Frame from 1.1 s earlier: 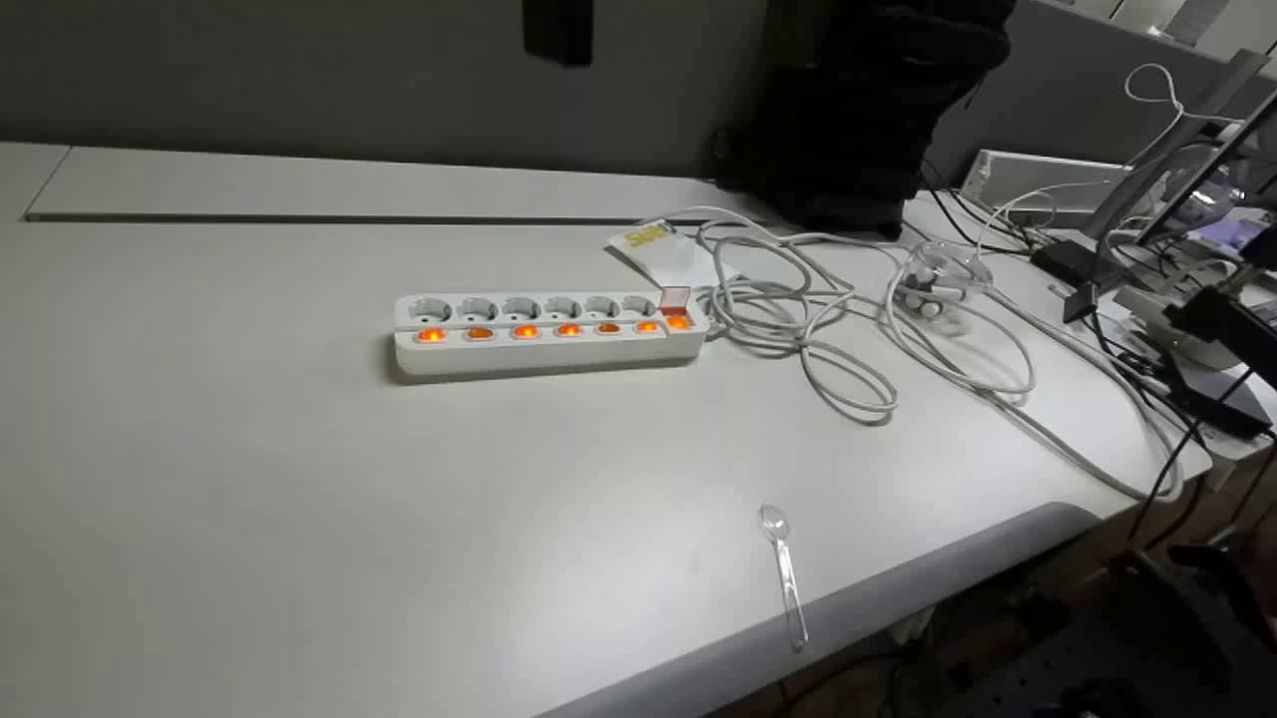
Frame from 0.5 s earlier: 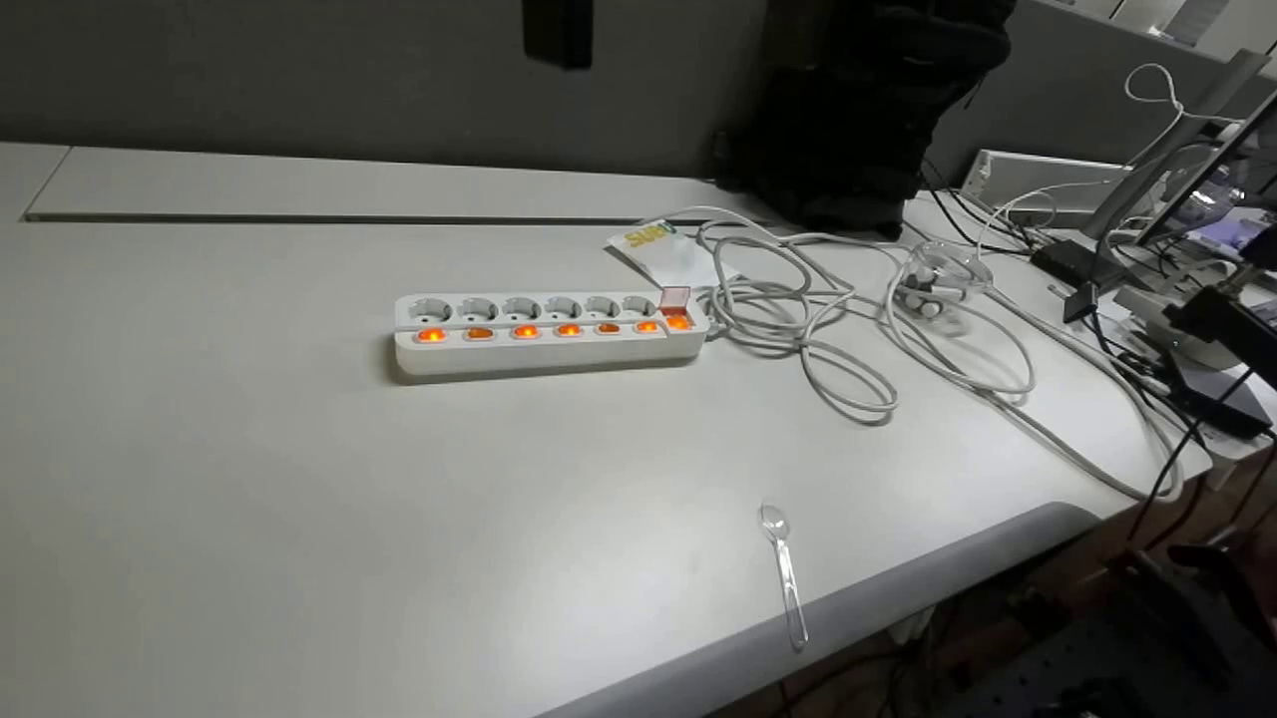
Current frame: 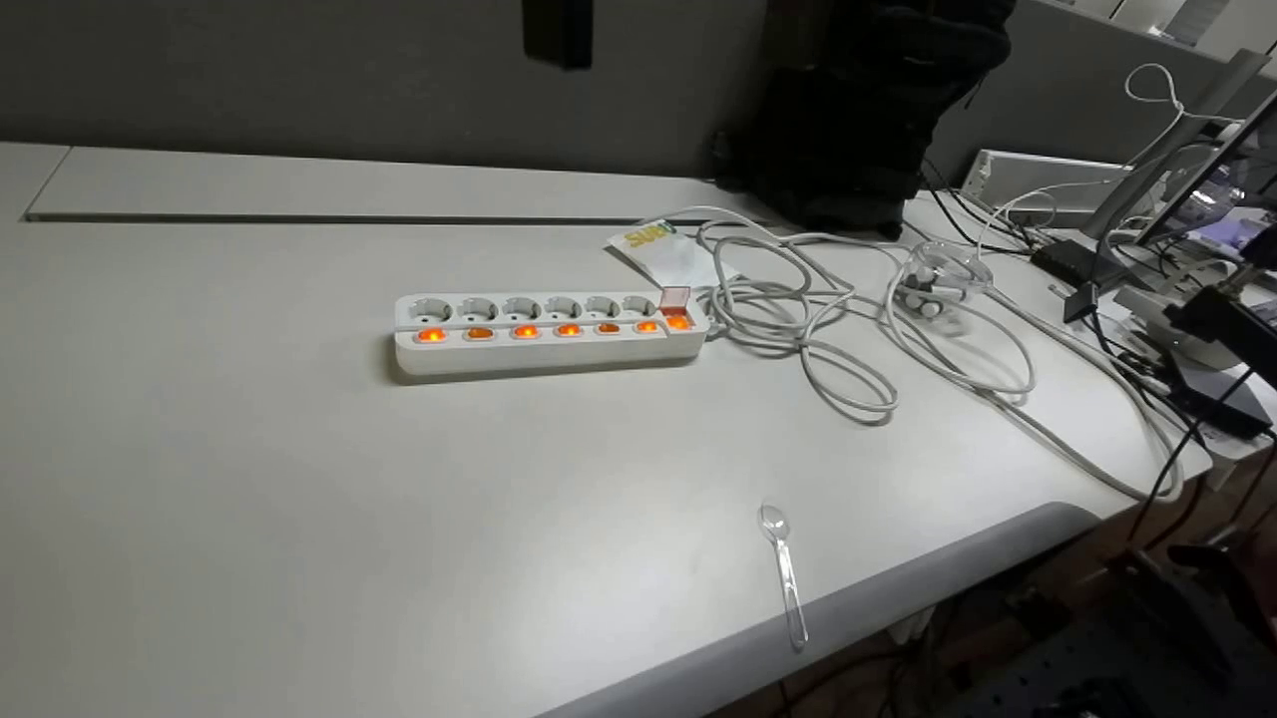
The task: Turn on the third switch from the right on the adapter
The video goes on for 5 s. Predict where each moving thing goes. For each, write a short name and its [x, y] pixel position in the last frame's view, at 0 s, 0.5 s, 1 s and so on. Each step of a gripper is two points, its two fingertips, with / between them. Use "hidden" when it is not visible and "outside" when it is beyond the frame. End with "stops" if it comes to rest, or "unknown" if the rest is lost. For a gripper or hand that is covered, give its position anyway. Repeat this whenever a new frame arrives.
gripper: [777, 47]/[571, 39] [785, 63]/[622, 69] [756, 109]/[692, 114] [723, 175]/[721, 175] [697, 252]/[696, 252] [673, 268]/[672, 268] [672, 266]/[671, 266] [677, 285]/[676, 285] [640, 323]/[640, 323] [610, 328]/[610, 328] [602, 323]/[601, 323]

